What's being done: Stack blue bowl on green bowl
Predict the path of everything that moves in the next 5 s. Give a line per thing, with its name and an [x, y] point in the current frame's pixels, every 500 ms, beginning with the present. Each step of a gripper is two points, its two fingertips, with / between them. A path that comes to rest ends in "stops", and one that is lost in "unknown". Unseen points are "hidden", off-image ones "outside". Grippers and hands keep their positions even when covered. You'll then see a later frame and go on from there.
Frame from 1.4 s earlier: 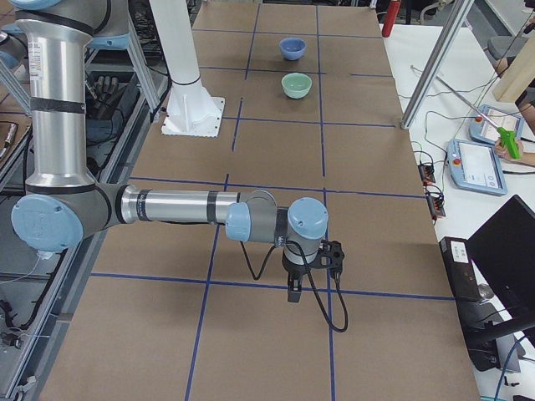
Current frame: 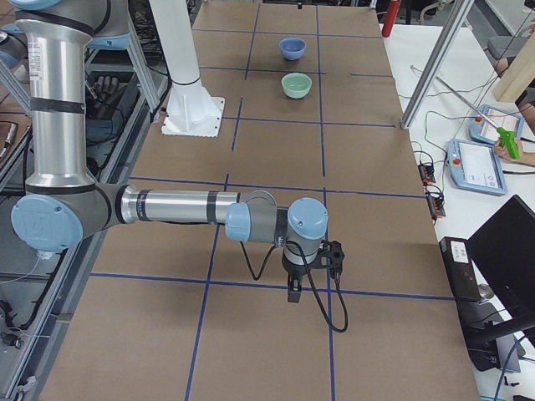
blue bowl: [293, 48] [293, 48] [292, 49] [291, 49] [293, 42] [301, 22] [305, 16] [301, 36] [297, 56] [298, 69] [299, 73]
left gripper: [299, 9]/[299, 7] [294, 27]/[294, 24] [290, 41]/[290, 37] [291, 42]/[291, 40] [291, 43]/[291, 41] outside outside outside [295, 54]/[295, 52] [297, 64]/[297, 62] [300, 64]/[300, 61]

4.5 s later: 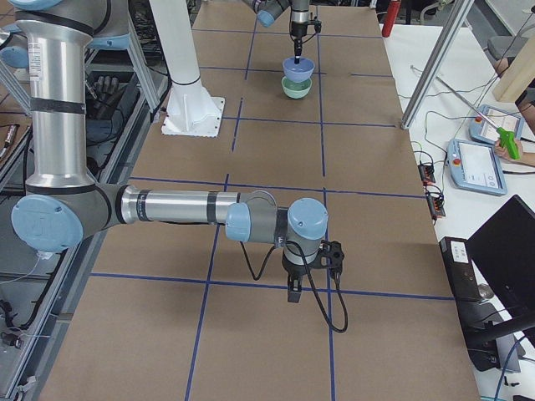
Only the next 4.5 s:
blue bowl: [298, 69] [299, 73] [298, 76] [297, 79] stops
left gripper: [297, 64]/[297, 62] [300, 63]/[300, 61] [303, 56]/[303, 52] [306, 48]/[306, 44] [308, 43]/[308, 38] outside outside outside outside outside

